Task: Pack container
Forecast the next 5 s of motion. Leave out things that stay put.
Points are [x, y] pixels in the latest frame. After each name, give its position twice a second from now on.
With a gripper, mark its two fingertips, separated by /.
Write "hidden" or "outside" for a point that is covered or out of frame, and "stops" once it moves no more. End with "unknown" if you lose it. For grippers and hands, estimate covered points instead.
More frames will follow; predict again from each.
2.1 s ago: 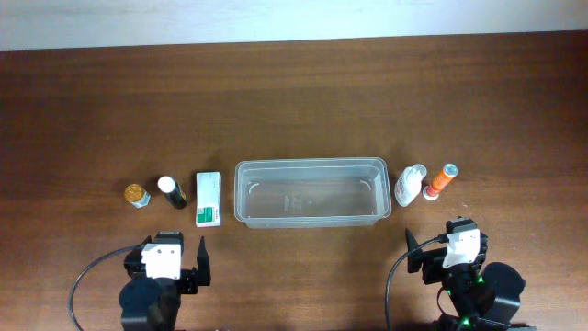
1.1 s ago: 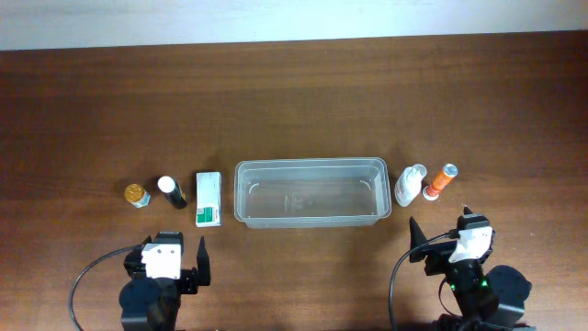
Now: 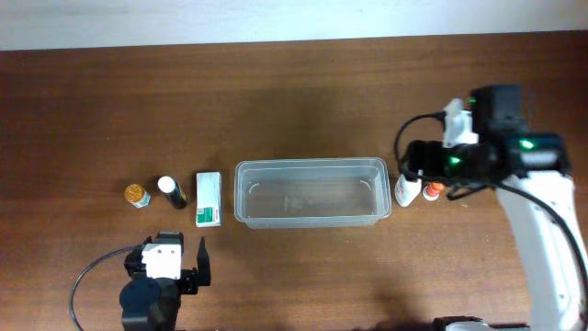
white plastic bottle: [410, 185] [411, 180] [413, 175] [406, 172] [372, 177] [363, 179] stops
orange tube: [440, 182] [440, 182] [440, 182] [440, 182] hidden [440, 182] [440, 182] [440, 182] [441, 182] [443, 182] [424, 183]
robot's right gripper: [401, 165]/[442, 172] [400, 174]/[424, 179] [409, 177]/[417, 179] [413, 171]/[419, 172] [371, 177]/[377, 177] [356, 176]/[370, 177] [410, 157]/[440, 165] [435, 168]/[459, 178] [440, 170]/[460, 179] [445, 171]/[457, 176] [447, 181]/[451, 183]

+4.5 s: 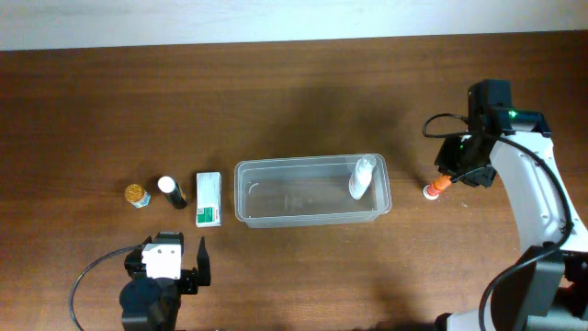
orange tube: [443, 182] [424, 183] [405, 184] [386, 185] [380, 191] [374, 197] stops
robot's left gripper: [153, 239]/[201, 240] [153, 239]/[201, 240] [153, 239]/[201, 240] [153, 239]/[201, 240] [153, 239]/[201, 240] [153, 239]/[201, 240] [153, 239]/[201, 240] [143, 243]/[192, 241] [133, 219]/[186, 218] [94, 190]/[154, 184] [101, 182]/[152, 173]
robot's right gripper: [445, 171]/[457, 176] [447, 181]/[451, 183] [432, 182]/[440, 183] [390, 178]/[395, 179] [372, 184]/[377, 184] [365, 191]/[388, 191] [422, 138]/[470, 155] [471, 142]/[513, 172] stops

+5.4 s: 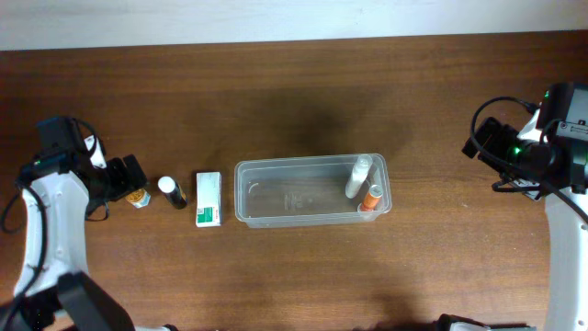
small jar with gold lid: [137, 196] [137, 196] [136, 196] [134, 197] [129, 187] [107, 144] hidden hidden hidden [328, 179] [328, 179]
robot's left gripper: [101, 204]/[143, 182] [121, 208]/[149, 192] [123, 208]/[147, 193] [127, 209]/[147, 197] [130, 208]/[144, 200] [115, 127]/[133, 122] [273, 144]/[289, 149] [313, 175]/[326, 181] [321, 179]/[337, 187] [316, 178]/[338, 189] [244, 144]/[277, 156]

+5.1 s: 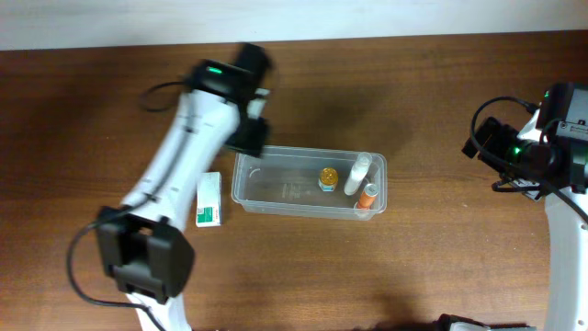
dark bottle with white cap: hidden [173, 192] [174, 193] hidden hidden hidden hidden hidden hidden [333, 196] [333, 196]
robot's left gripper: [222, 143]/[255, 152] [151, 170]/[186, 166] [163, 188]/[189, 184] [173, 194]/[185, 192] [166, 167]/[178, 166] [278, 151]/[290, 155] [322, 188]/[332, 194] [325, 193]/[335, 199] [318, 192]/[338, 204] [237, 126]/[274, 136] [181, 169]/[215, 168]

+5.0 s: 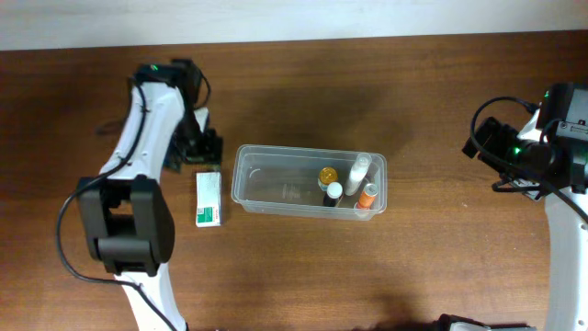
white and green box: [209, 199] [207, 198] [209, 173] [230, 146] [272, 168] [277, 174] [286, 189] stops
robot's left gripper: [183, 173]/[217, 172] [197, 201]/[220, 200] [190, 168]/[207, 167] [236, 135]/[253, 140] [283, 157]/[289, 172] [279, 159]/[278, 178] [266, 139]/[272, 180] [127, 104]/[184, 118] [58, 125]/[129, 121] stops
robot's right gripper: [470, 142]/[512, 171] [470, 142]/[512, 171] [470, 142]/[512, 171] [470, 142]/[512, 171] [470, 142]/[512, 171] [470, 142]/[512, 171] [470, 142]/[512, 172] [470, 142]/[512, 171] [470, 142]/[512, 171] [470, 142]/[512, 171] [447, 148]/[495, 170]

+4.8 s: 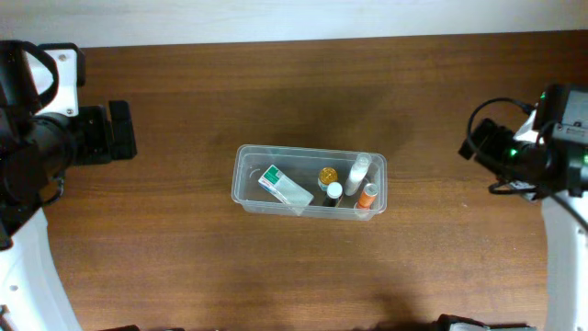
robot's left gripper: [59, 126]/[130, 121] [59, 126]/[130, 122] [60, 126]/[130, 122] [60, 126]/[130, 122] [60, 126]/[130, 122] [60, 126]/[130, 122] [80, 97]/[146, 102] [138, 174]/[190, 182] [164, 216]/[211, 226] stops
robot's right gripper: [463, 144]/[506, 172] [436, 158]/[486, 171] [426, 215]/[471, 223] [418, 225]/[461, 234] stops

